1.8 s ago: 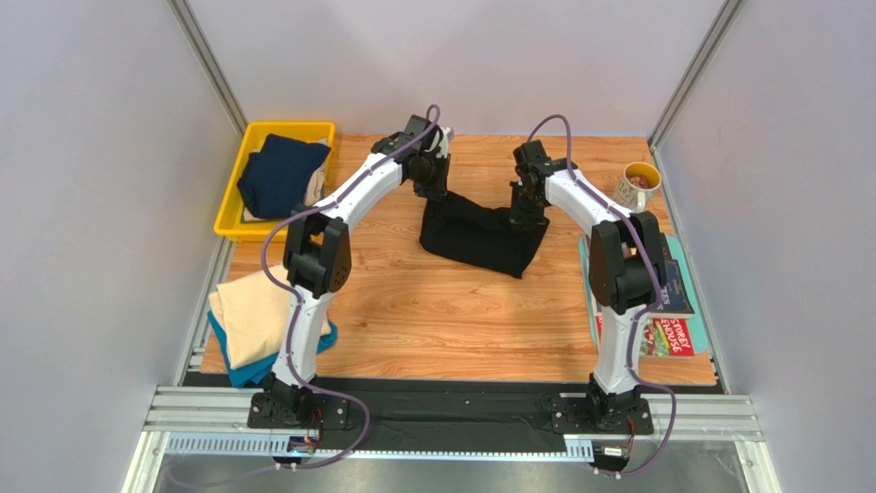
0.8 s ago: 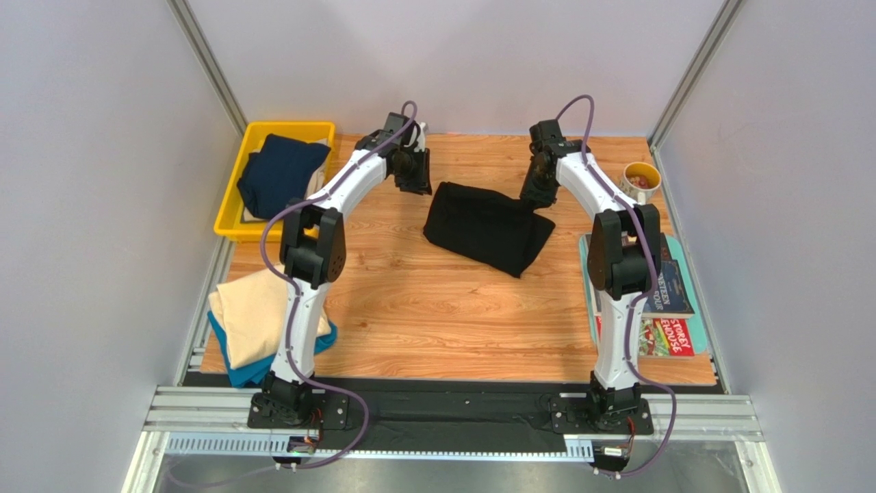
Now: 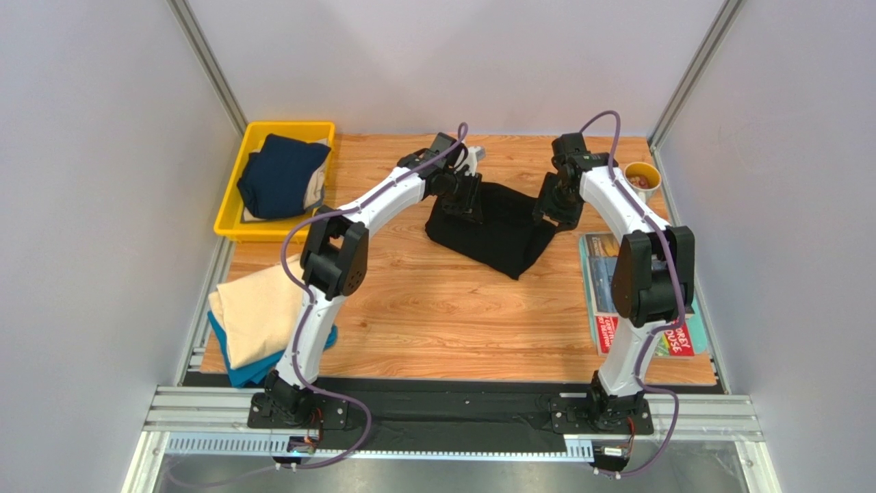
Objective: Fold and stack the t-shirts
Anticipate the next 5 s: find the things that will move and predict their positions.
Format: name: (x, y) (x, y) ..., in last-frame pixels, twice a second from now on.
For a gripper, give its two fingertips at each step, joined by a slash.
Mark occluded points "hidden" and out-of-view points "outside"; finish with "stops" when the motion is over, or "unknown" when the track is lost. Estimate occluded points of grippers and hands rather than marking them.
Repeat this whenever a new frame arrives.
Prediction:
black t-shirt: (486, 227) (486, 227) (485, 226) (484, 229) (483, 239) (483, 242) (483, 242) (483, 242) (482, 246) (477, 263) (473, 275)
robot's left gripper: (476, 219)/(482, 220) (465, 227)/(471, 227) (458, 229)/(463, 230) (449, 224)/(454, 225) (442, 223)/(447, 223) (427, 216)/(431, 216) stops
robot's right gripper: (539, 223)/(557, 230) (518, 237)/(535, 245) (513, 247)/(513, 247) (506, 240)/(506, 240) (497, 268)/(504, 271) (503, 275)/(524, 282) (499, 261)/(520, 268) (498, 264)/(505, 267) (495, 258)/(495, 258) (485, 273)/(485, 273) (477, 300)/(487, 304)

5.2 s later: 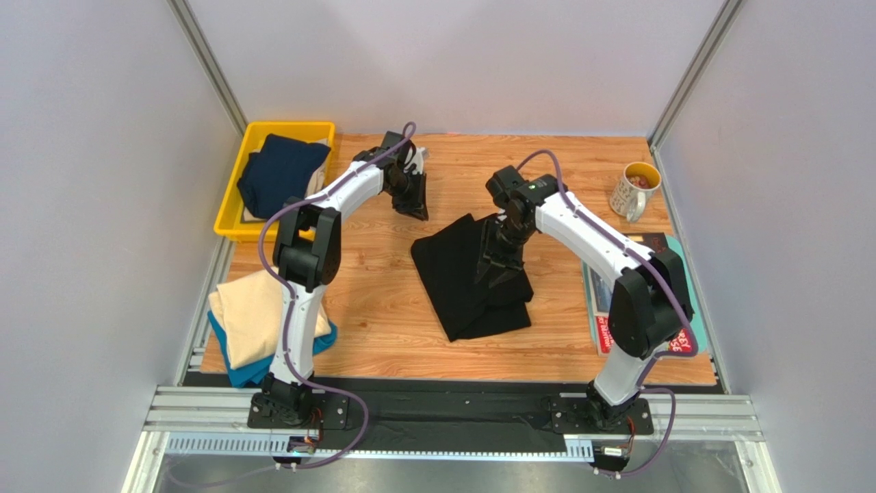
robot's left gripper: (425, 218)/(427, 218) (431, 239)/(434, 239) (436, 241)/(438, 241) (440, 280)/(442, 281) (438, 296)/(440, 297) (444, 262)/(449, 263) (419, 259)/(423, 259) (418, 260)/(422, 260) (435, 248)/(440, 248) (437, 257)/(442, 257) (439, 257)/(443, 258)
robot's right gripper: (477, 281)/(490, 285) (495, 291)/(506, 293) (495, 308)/(502, 310) (499, 292)/(507, 293) (497, 245)/(506, 247) (519, 213)/(538, 221) (512, 256)/(528, 268) (512, 254)/(527, 267) (528, 254)/(545, 266) (522, 248)/(537, 262) (514, 242)/(526, 257)

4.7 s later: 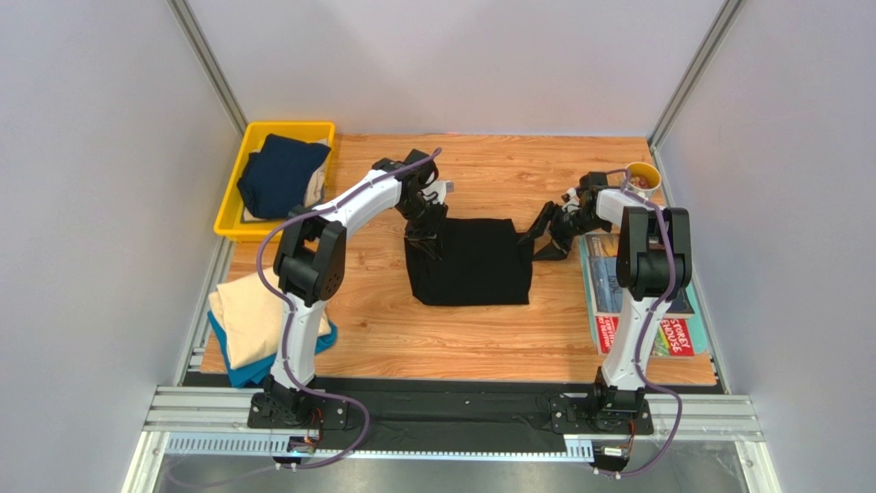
black t-shirt: (469, 262) (468, 262) (465, 263) (462, 265) (451, 264) (443, 263) (439, 264) (438, 264) (438, 264) (440, 265) (446, 266)
robot's left gripper: (438, 257)/(442, 257) (439, 262)/(444, 262) (440, 269)/(445, 269) (439, 270)/(443, 270) (419, 261)/(437, 262) (398, 253)/(418, 253) (380, 266)/(400, 264) (374, 247)/(394, 245) (381, 256)/(400, 254) (394, 259)/(411, 255) (403, 261)/(417, 255)
robot's right gripper: (518, 244)/(531, 259) (508, 243)/(520, 258) (494, 247)/(507, 261) (477, 255)/(489, 268) (476, 257)/(489, 269) (478, 260)/(491, 272) (481, 264)/(494, 276) stops

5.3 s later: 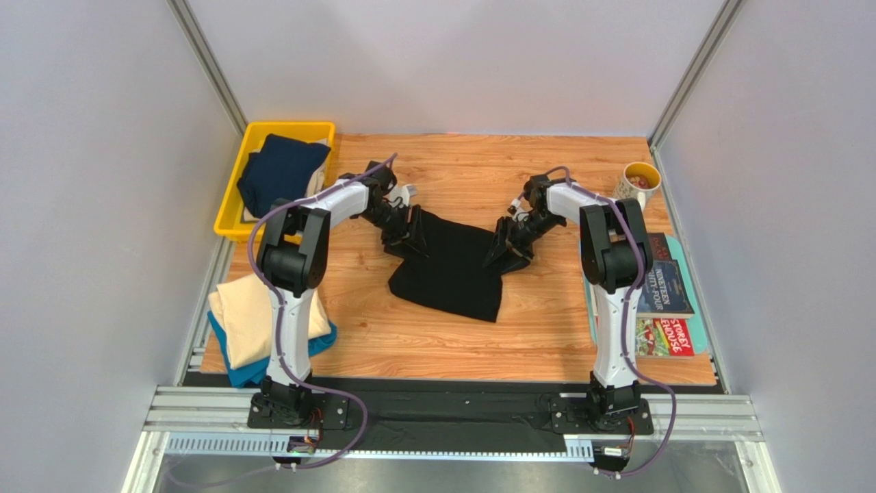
black t-shirt: (450, 267) (460, 271) (454, 264) (418, 247) (372, 261) (327, 279) (294, 275) (285, 285) (284, 286) (281, 286) (276, 284)
robot's left gripper: (415, 260)/(429, 255) (434, 265)/(434, 265) (428, 257)/(428, 257) (386, 229)/(386, 229) (342, 258)/(342, 258) (296, 274)/(296, 274) (264, 263)/(264, 263) (246, 286)/(246, 286) (244, 283)/(244, 283) (240, 286)/(240, 286) (233, 278)/(233, 278)
robot's right gripper: (485, 267)/(498, 276) (486, 266)/(498, 275) (497, 265)/(514, 275) (518, 262)/(536, 270) (516, 260)/(534, 268) (512, 264)/(529, 273) (510, 265)/(526, 274) (510, 264)/(525, 274) (509, 265)/(525, 274) (510, 261)/(525, 271) (512, 256)/(526, 266)

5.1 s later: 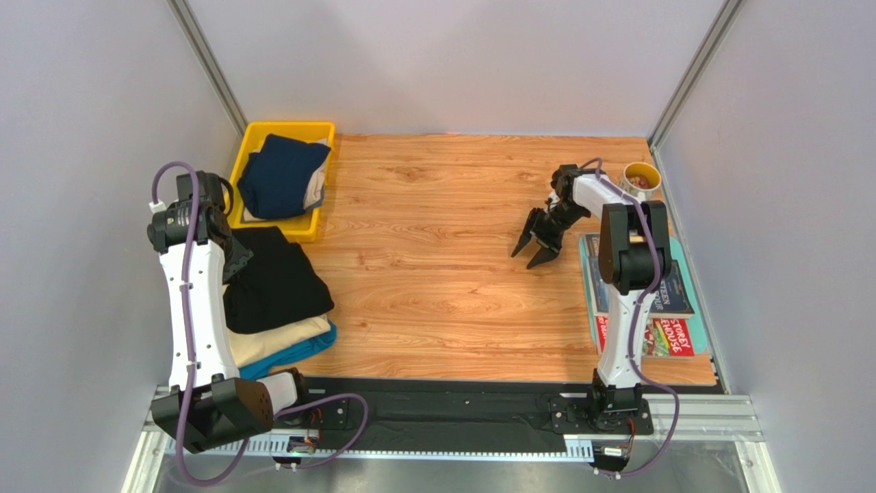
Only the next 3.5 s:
robot's left gripper: (233, 279)/(233, 279) (227, 292)/(238, 283) (226, 286)/(237, 277) (273, 276)/(283, 271) (317, 298)/(325, 294) (318, 300)/(327, 295) (294, 189)/(306, 183) (315, 186)/(324, 179)
robot's right gripper: (514, 256)/(528, 266) (514, 255)/(528, 266) (515, 255)/(528, 265) (515, 257)/(528, 268) (515, 258)/(529, 268) (517, 251)/(530, 261) (511, 260)/(525, 271) (493, 255)/(509, 264)

